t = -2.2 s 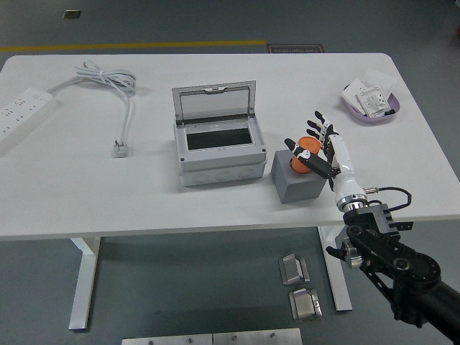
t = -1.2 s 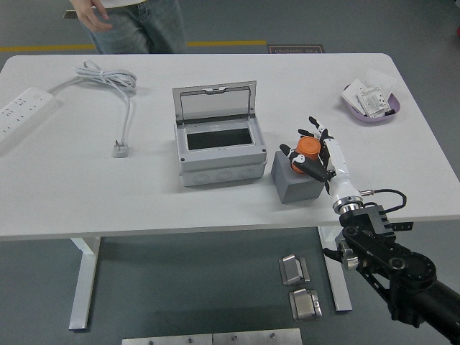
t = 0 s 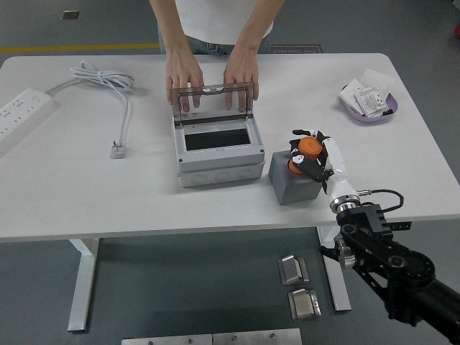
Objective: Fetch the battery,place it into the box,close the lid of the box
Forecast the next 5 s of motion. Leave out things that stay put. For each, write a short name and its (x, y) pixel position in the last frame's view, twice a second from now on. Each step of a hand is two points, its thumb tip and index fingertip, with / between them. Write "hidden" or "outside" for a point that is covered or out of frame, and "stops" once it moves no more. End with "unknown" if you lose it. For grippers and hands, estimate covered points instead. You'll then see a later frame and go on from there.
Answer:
orange cylindrical battery: (305, 155) (309, 142) (302, 126) (267, 110) (242, 114) (230, 123) (226, 127) (229, 125) (231, 129) (223, 140) (207, 150)
black and white robot hand: (292, 149)/(293, 132) (297, 136)/(294, 122) (288, 121)/(285, 106) (245, 107)/(240, 93) (222, 115)/(214, 105) (210, 124)/(201, 115) (204, 128)/(196, 119) (208, 127)/(198, 116) (204, 129)/(197, 113) (198, 135)/(197, 109) (193, 142)/(198, 107)
human hand on the left: (201, 92)/(196, 106) (201, 95)/(201, 115) stops

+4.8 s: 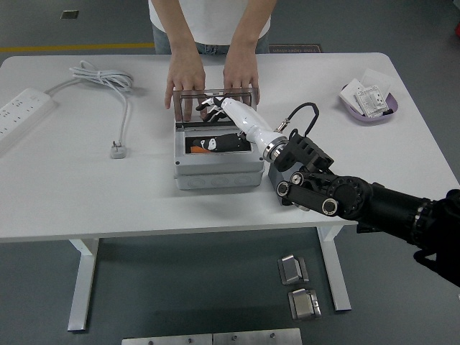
transparent hinged box lid: (216, 108) (216, 108) (216, 108) (216, 108) (215, 111) (217, 122) (218, 141) stops
black and white robot hand: (193, 142)/(197, 109) (193, 142)/(199, 105) (206, 94)/(216, 58) (226, 92)/(241, 68) (217, 103)/(231, 80) (209, 127)/(219, 100) (211, 146)/(220, 120) (222, 147)/(232, 122) (247, 109)/(261, 83) (313, 58)/(331, 31) (333, 87)/(335, 71)
human hand on the left: (203, 94)/(203, 118) (203, 94)/(203, 118) (203, 94)/(203, 118) (203, 94)/(203, 118) (203, 94)/(203, 118) (200, 94)/(202, 113) (200, 80)/(196, 101) (27, 4)/(24, 4) outside outside outside
human hand on the right: (225, 93)/(225, 116) (225, 93)/(225, 116) (225, 93)/(225, 116) (225, 93)/(225, 116) (225, 93)/(225, 116) (226, 93)/(225, 113) (225, 95)/(224, 114) (141, 56)/(147, 65) outside outside outside

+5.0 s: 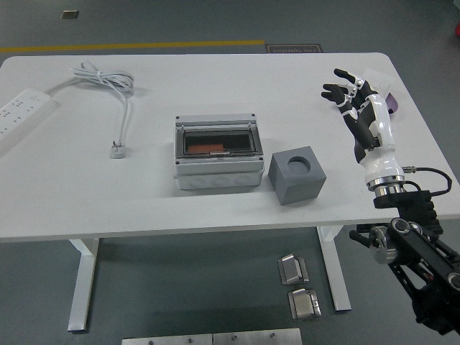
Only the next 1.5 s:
black and white robot hand: (333, 87)/(335, 71) (341, 80)/(329, 72) (346, 85)/(332, 80) (350, 86)/(336, 81)

